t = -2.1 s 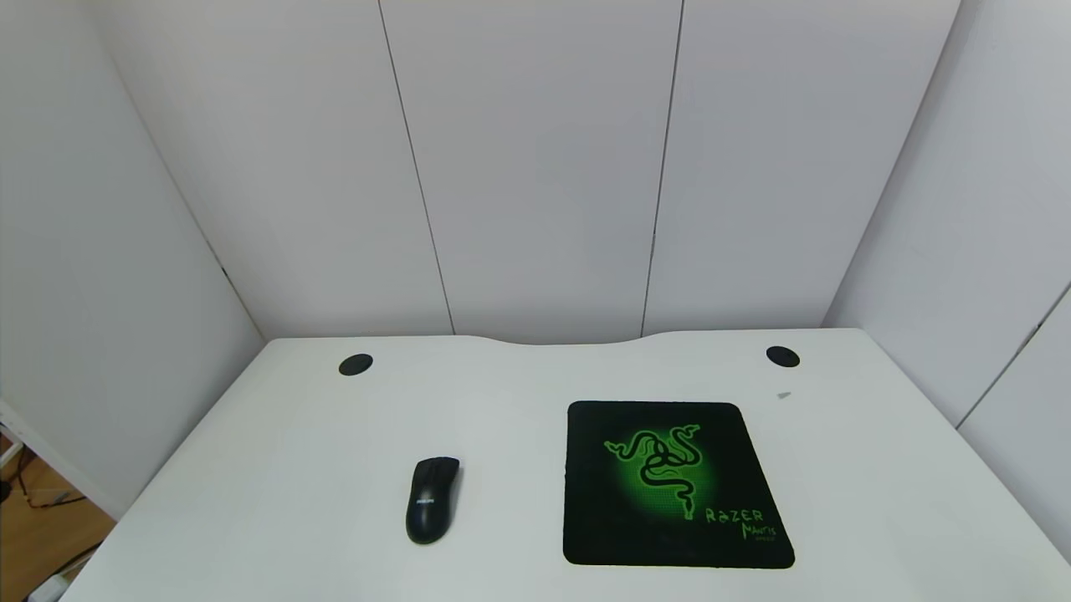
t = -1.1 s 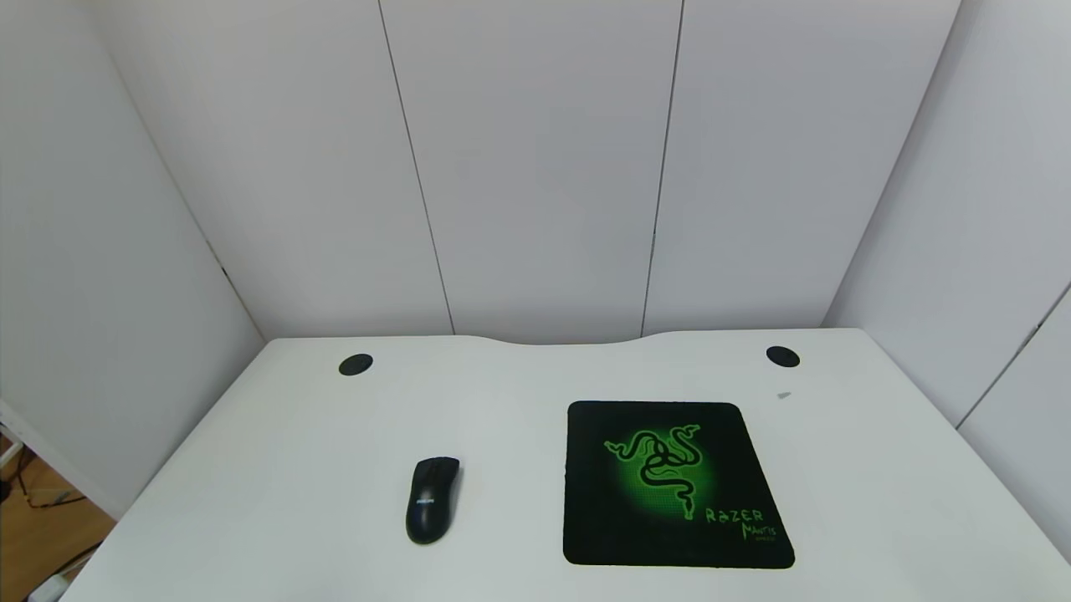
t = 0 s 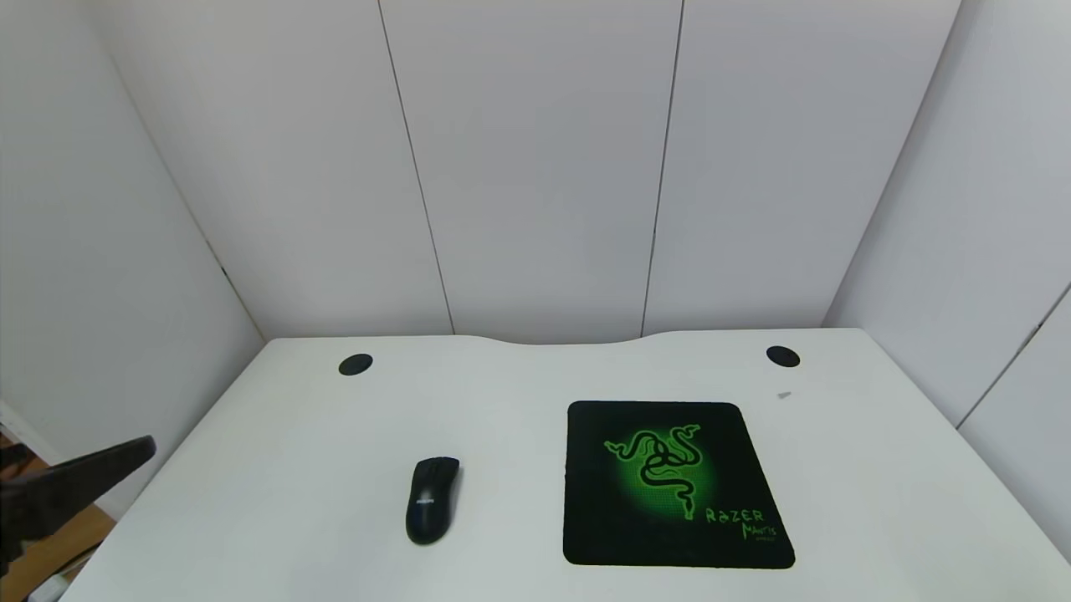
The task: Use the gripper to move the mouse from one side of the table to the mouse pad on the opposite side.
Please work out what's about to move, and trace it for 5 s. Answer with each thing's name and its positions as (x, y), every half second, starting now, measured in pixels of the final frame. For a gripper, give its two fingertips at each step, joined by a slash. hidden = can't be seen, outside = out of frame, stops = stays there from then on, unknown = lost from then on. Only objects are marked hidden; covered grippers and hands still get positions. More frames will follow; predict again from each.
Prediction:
robot's left gripper: (4, 447)/(137, 433) (130, 446)/(245, 417) (231, 447)/(336, 421) (308, 473)/(404, 450) (342, 499)/(431, 485) (364, 508)/(446, 499) (372, 494)/(448, 485) (379, 496)/(444, 487) (396, 490)/(434, 485) stops

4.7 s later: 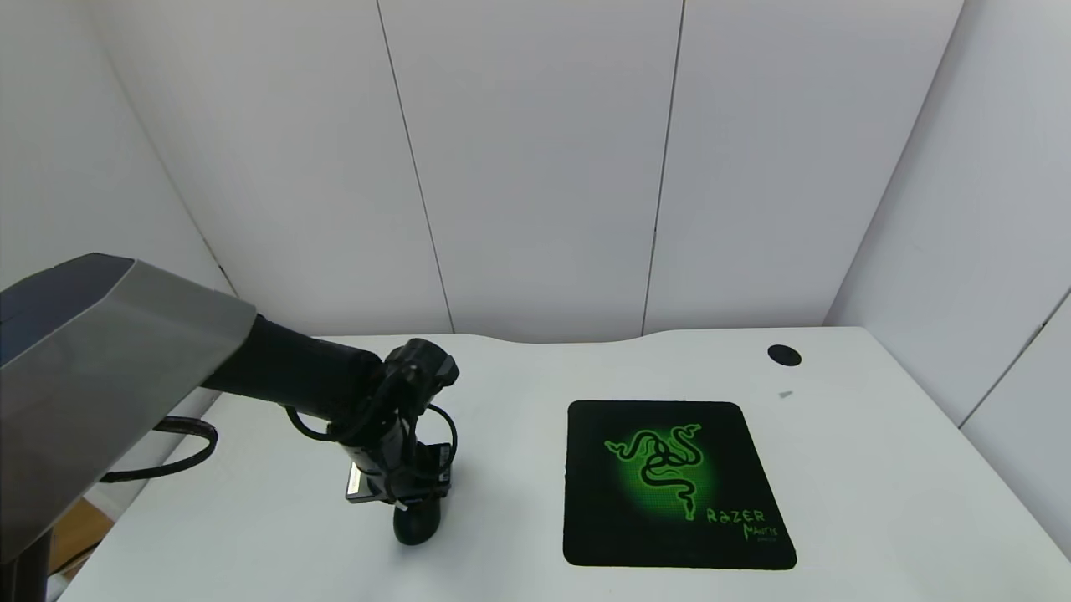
black computer mouse: (420, 500) (429, 489) (486, 474) (546, 461) (606, 473) (625, 484) (616, 499) stops
robot's left gripper: (394, 491)/(433, 486) (400, 482)/(443, 477) (459, 458)/(501, 450) (519, 448)/(561, 441) (579, 461)/(619, 456) (599, 466)/(637, 460) (595, 485)/(632, 482) (589, 487)/(625, 484) (581, 488)/(631, 484) (574, 487)/(638, 482) (571, 477)/(642, 475)

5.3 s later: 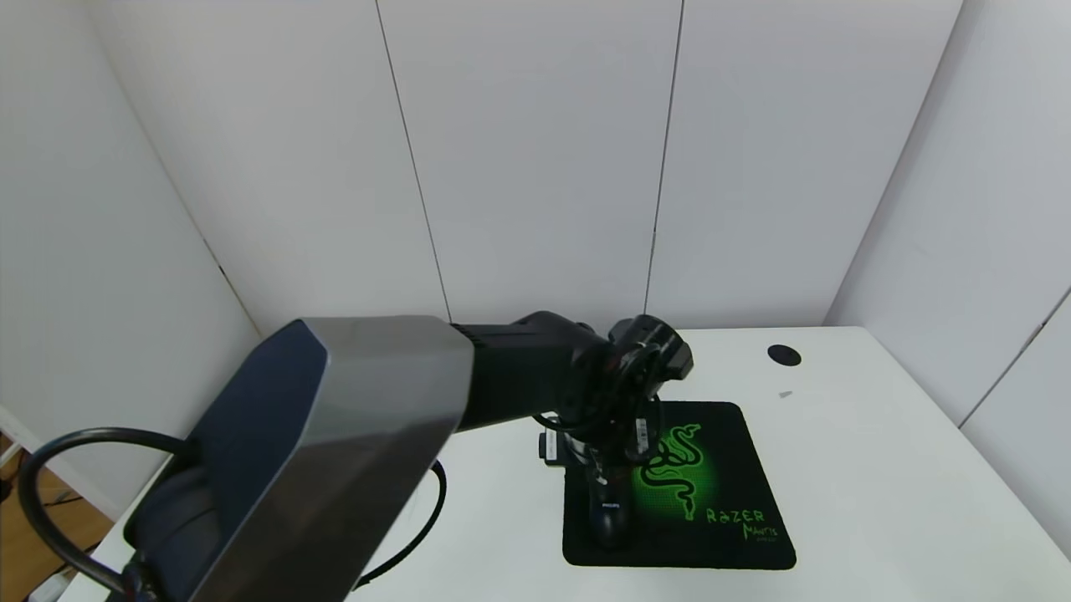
robot's left gripper: (556, 445)/(629, 443) (467, 374)/(537, 357) (376, 346)/(448, 326) (279, 344)/(364, 325) (201, 355)/(302, 331) (87, 370)/(212, 346) outside outside outside outside outside

